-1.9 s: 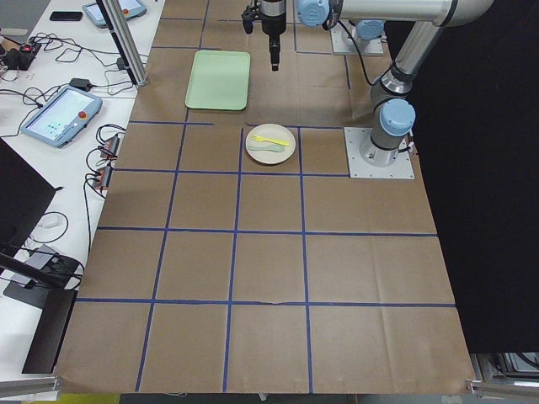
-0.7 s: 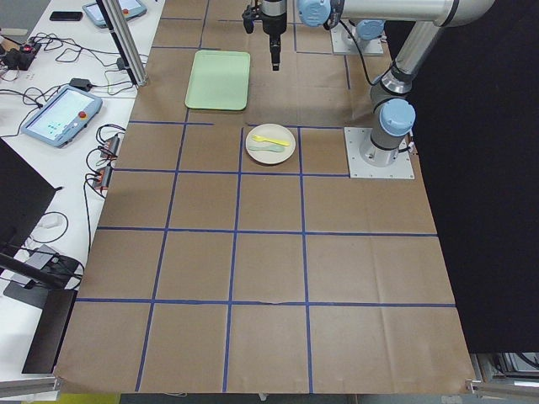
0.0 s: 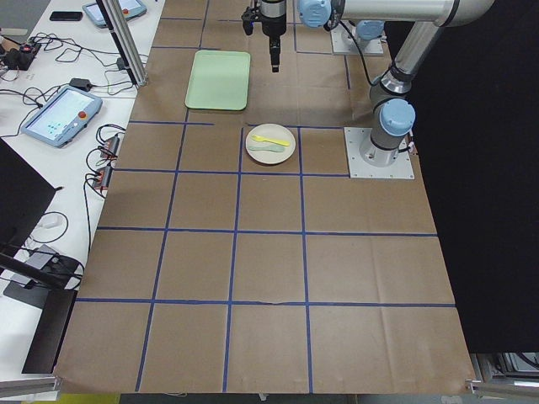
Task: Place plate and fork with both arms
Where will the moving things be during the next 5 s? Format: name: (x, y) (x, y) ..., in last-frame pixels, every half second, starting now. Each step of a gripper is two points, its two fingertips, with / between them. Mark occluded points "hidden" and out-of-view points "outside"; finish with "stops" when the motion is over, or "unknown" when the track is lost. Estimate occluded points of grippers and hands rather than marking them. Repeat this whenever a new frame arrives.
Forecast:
robot's left gripper: (275, 73)/(275, 57) (275, 75)/(274, 58) (275, 76)/(274, 60) (278, 82)/(275, 65) (280, 103)/(277, 85) (280, 124)/(278, 104) (274, 142)/(273, 122) (269, 158)/(270, 137) (268, 168)/(269, 147) (269, 170)/(269, 149) (268, 171)/(268, 154)

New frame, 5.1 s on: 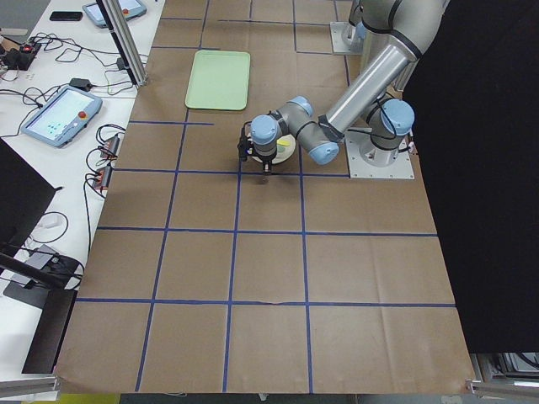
round white plate: (270, 144) (270, 144) (270, 144) (270, 143) (261, 131) (247, 114) (233, 98) (224, 87) (217, 79) stops
yellow plastic fork: (270, 141) (270, 141) (270, 140) (270, 140) (261, 128) (247, 111) (233, 94) hidden hidden hidden hidden
robot's left gripper: (268, 171)/(268, 155) (269, 170)/(269, 158) (270, 167)/(270, 162) (270, 164)/(270, 163) (267, 159)/(267, 158) (253, 137)/(253, 137) (233, 114)/(234, 114) (217, 102)/(217, 101) (213, 96)/(213, 95) stops

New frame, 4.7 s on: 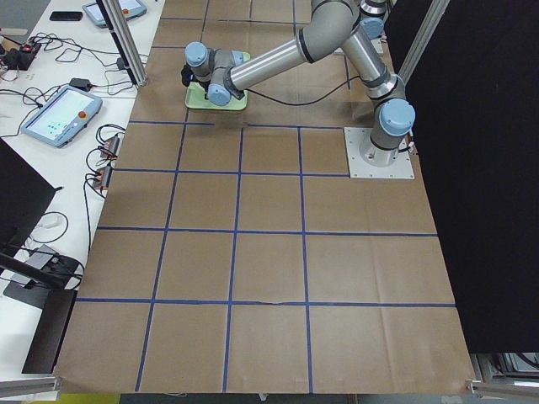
robot's left gripper: (213, 96)/(213, 96) (213, 99)/(214, 90) (213, 93)/(216, 74) (233, 73)/(233, 55) (270, 52)/(269, 35) (275, 52)/(274, 35) (264, 58)/(268, 40) (264, 70)/(267, 51) (272, 81)/(271, 64) (268, 77)/(268, 59) (267, 72)/(268, 54)
robot's right gripper: outside outside outside outside outside outside (234, 16)/(235, 3) (224, 41)/(226, 28) (222, 59)/(224, 45) (220, 68)/(223, 55) (219, 74)/(221, 65)

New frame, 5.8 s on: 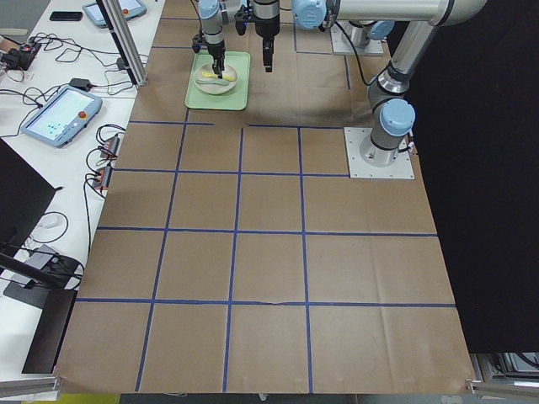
yellow plastic fork: (217, 77) (217, 77) (216, 76) (215, 75) (214, 69) (218, 56) (222, 43) (222, 51) (221, 56) stops
robot's right gripper: (220, 79)/(222, 72) (218, 82)/(220, 75) (218, 81)/(220, 76) (218, 79)/(219, 77) (217, 74)/(218, 71) (220, 59)/(221, 56) (225, 47)/(226, 45) (225, 56)/(226, 54) (224, 60)/(225, 58) (222, 60)/(223, 56) (224, 47)/(226, 35)

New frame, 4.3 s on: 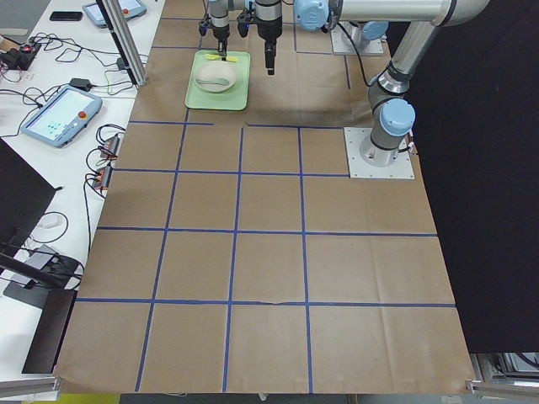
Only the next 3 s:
robot's right gripper: (223, 61)/(224, 59) (221, 57)/(223, 48) (231, 32)/(232, 20) (253, 6)/outside outside stops

